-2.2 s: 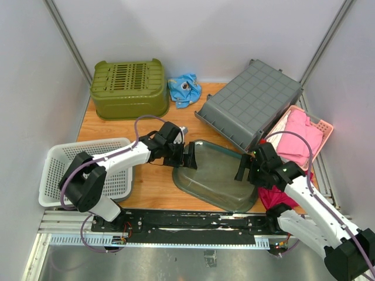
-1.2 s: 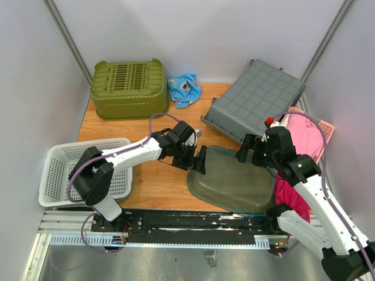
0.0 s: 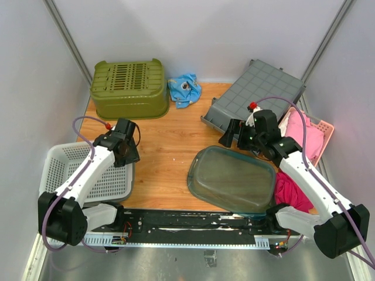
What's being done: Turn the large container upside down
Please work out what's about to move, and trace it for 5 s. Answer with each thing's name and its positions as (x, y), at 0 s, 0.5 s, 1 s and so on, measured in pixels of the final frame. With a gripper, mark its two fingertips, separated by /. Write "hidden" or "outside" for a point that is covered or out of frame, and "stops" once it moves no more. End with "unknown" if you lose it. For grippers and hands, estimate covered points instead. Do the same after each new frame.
white perforated basket: (86, 172) (91, 166) (126, 127) (157, 108) (163, 126) (159, 133) (161, 136) (160, 137) (163, 141) (165, 150) (165, 153)
grey plastic tray: (90, 174) (95, 172) (97, 166) (99, 162) stops
robot's left gripper: (123, 164)/(134, 161) (129, 149)/(132, 148) (126, 100)/(129, 99) (150, 90)/(152, 89) (149, 118)/(150, 117) (136, 126)/(136, 125) (137, 135)/(137, 133) (136, 140)/(136, 138) (142, 167)/(150, 156) (131, 161)/(146, 150) (128, 146)/(147, 137)
robot's right gripper: (220, 141)/(238, 143) (220, 140)/(238, 142) (220, 139)/(238, 142) (221, 139)/(239, 141) (223, 138)/(241, 141) (221, 140)/(238, 143) (215, 139)/(231, 143) (188, 142)/(198, 150) (179, 126)/(189, 135) (183, 129)/(195, 137) (193, 134)/(207, 139)

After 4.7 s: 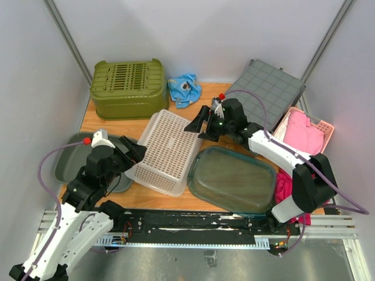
translucent teal tub: (231, 180) (231, 180) (241, 177) stops
white perforated basket: (165, 153) (165, 153) (174, 149) (175, 154) (173, 157) (171, 160) stops
grey plastic tray: (98, 162) (98, 162) (98, 162) (98, 162) (98, 162) (98, 162) (98, 162) (96, 168) (107, 150) (124, 126) (128, 135)
robot's left gripper: (129, 156)/(145, 147) (139, 149)/(158, 141) (154, 145)/(172, 142) (151, 158)/(169, 155) (139, 147)/(160, 143) (115, 149)/(131, 140) (126, 165)/(141, 159) (134, 161)/(136, 160) (137, 128)/(139, 127) (134, 102)/(135, 102) (133, 129)/(134, 129)
robot's right gripper: (185, 129)/(198, 136) (200, 136)/(215, 139) (228, 136)/(249, 136) (229, 140)/(250, 139) (214, 147)/(233, 144) (213, 146)/(232, 142) (209, 147)/(227, 144) (209, 146)/(227, 143) (209, 146)/(227, 143) (209, 146)/(227, 143) (206, 143)/(223, 140)

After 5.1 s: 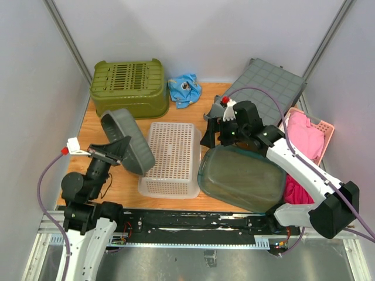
grey plastic tray: (128, 142) (125, 146) (122, 145) (119, 141) (121, 133) (122, 126) (119, 125) (110, 148) (101, 170) stops
robot's left gripper: (128, 135)/(129, 135) (121, 143)/(122, 142) (121, 142)/(121, 142) (122, 144)/(122, 143) (121, 145)/(122, 142) (116, 160)/(119, 149) (106, 166)/(108, 155) (108, 148)/(111, 129) (109, 139)/(115, 121) (116, 130)/(133, 117) (123, 116)/(143, 109)
robot's right gripper: (200, 143)/(216, 139) (162, 178)/(167, 158) (140, 182)/(150, 159) (134, 175)/(145, 158) (135, 171)/(145, 156) (135, 159)/(144, 146) (132, 154)/(140, 141) (132, 179)/(136, 162) (140, 182)/(143, 161) (197, 139)/(212, 126) (241, 125)/(263, 123)

